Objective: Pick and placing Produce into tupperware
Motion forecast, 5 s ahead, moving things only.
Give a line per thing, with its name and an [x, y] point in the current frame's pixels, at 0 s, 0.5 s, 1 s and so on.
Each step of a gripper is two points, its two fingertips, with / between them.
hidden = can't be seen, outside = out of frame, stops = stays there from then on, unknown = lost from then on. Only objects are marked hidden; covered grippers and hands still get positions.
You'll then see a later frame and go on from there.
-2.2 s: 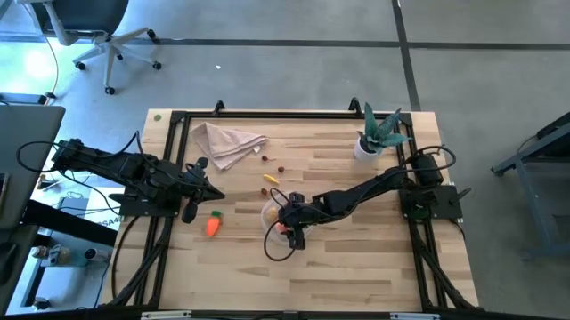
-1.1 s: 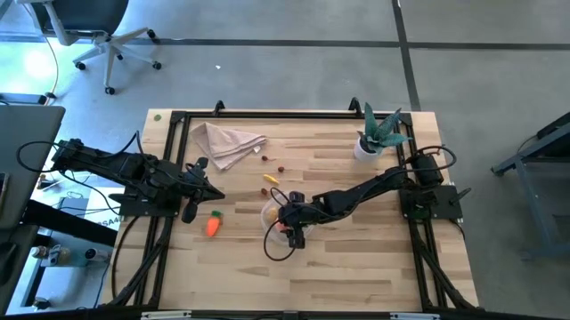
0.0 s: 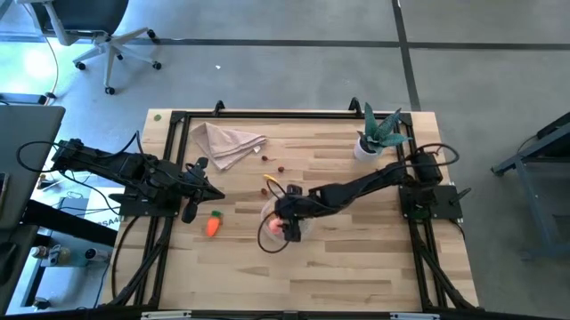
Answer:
robot's right gripper: [277, 226]/[279, 210] [271, 207]/[275, 191] [271, 182]/[278, 168] [272, 173]/[279, 160] [285, 176]/[287, 162] [286, 173]/[287, 159] [284, 176]/[284, 161] [280, 177]/[281, 163] [279, 178]/[280, 164] stops

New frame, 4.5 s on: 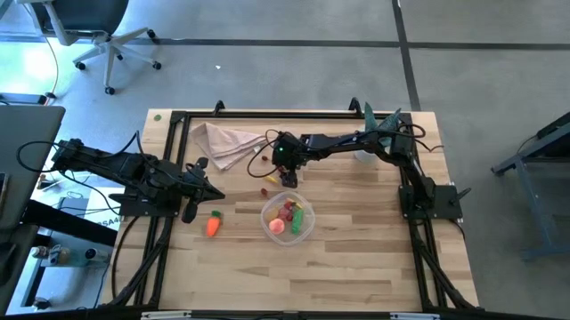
robot's right gripper: [279, 177]/[280, 166] [279, 176]/[280, 167] [279, 175]/[280, 169] [279, 174]/[280, 170] [279, 173]/[279, 169] [276, 174]/[276, 170] [275, 190]/[276, 186] [283, 209]/[284, 204] [282, 212]/[283, 208] [282, 213]/[283, 207] [282, 212]/[283, 203]

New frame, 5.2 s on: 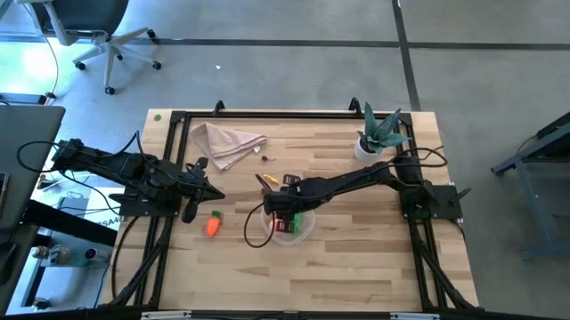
robot's right gripper: [279, 210]/[281, 201] [270, 180]/[272, 171] [266, 152]/[268, 145] [269, 161]/[271, 155] [278, 171]/[279, 168] [292, 160]/[292, 160] [311, 157]/[311, 157] [335, 169]/[335, 169] [345, 169]/[345, 169] stops

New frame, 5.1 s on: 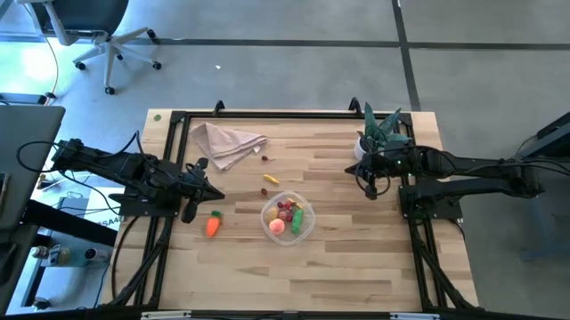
robot's left gripper: [224, 198]/[224, 198] [224, 200]/[224, 200] [229, 195]/[228, 195] [230, 192]/[230, 192] [232, 178]/[232, 178] [240, 148]/[240, 148] [246, 148]/[246, 149] [254, 147]/[254, 152] [260, 147]/[260, 155] stops

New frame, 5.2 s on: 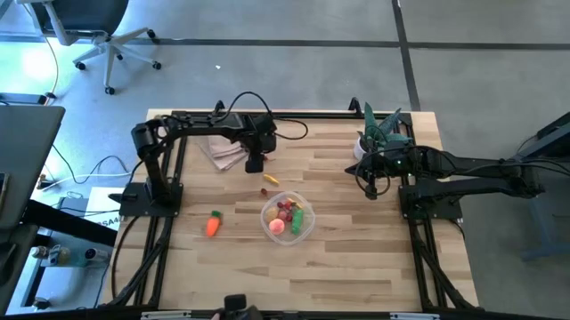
robot's left gripper: [262, 152]/[262, 160] [264, 152]/[264, 160] [265, 154]/[264, 161] [266, 156]/[266, 163] [265, 157]/[264, 164] [264, 159]/[264, 163] [264, 160]/[264, 162] [268, 157]/[268, 160] [277, 188]/[277, 191] [287, 212]/[286, 215] [284, 210]/[283, 214]

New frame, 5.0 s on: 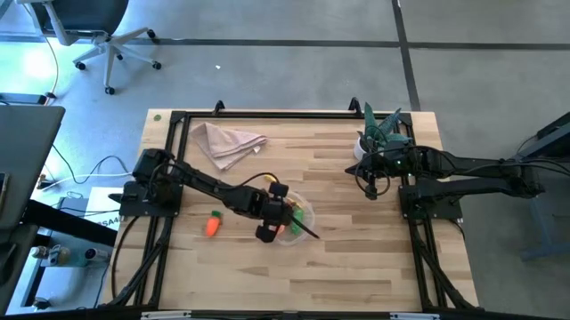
robot's left gripper: [284, 210]/[283, 214] [284, 206]/[283, 210] [284, 206]/[283, 210] [284, 204]/[282, 210] [279, 199]/[278, 204] [268, 174]/[268, 178] [269, 170]/[268, 175] [268, 175]/[266, 181] stops

